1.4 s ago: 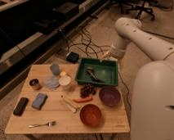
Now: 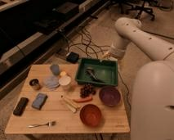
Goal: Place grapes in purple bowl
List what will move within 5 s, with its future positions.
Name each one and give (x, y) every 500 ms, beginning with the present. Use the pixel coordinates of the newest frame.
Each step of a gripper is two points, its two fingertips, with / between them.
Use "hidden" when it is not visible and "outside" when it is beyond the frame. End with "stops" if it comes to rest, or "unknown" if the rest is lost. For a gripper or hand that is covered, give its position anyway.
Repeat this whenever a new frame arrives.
robot's right gripper: (102, 62)/(120, 70) (102, 62)/(120, 70) (97, 63)/(115, 70) (90, 66)/(108, 71) (87, 67)/(104, 72) (86, 67)/(103, 72) (83, 71)/(101, 75) (79, 80)/(97, 81) (79, 85)/(96, 85) (79, 89)/(95, 88) (83, 91)/(93, 90)

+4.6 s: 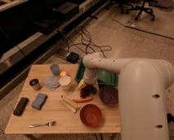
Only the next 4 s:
bunch of dark grapes: (88, 91) (88, 91) (89, 91) (92, 83) (101, 81) (104, 89) (107, 92) (109, 93) (111, 94)
robot's right gripper: (79, 89)/(96, 89) (84, 91)/(92, 90) (87, 85)/(88, 85) (93, 76)/(94, 77) (104, 77)/(105, 78) (106, 83)/(107, 84) (111, 86)/(112, 86) (111, 87)/(116, 88) (107, 86)/(122, 92)

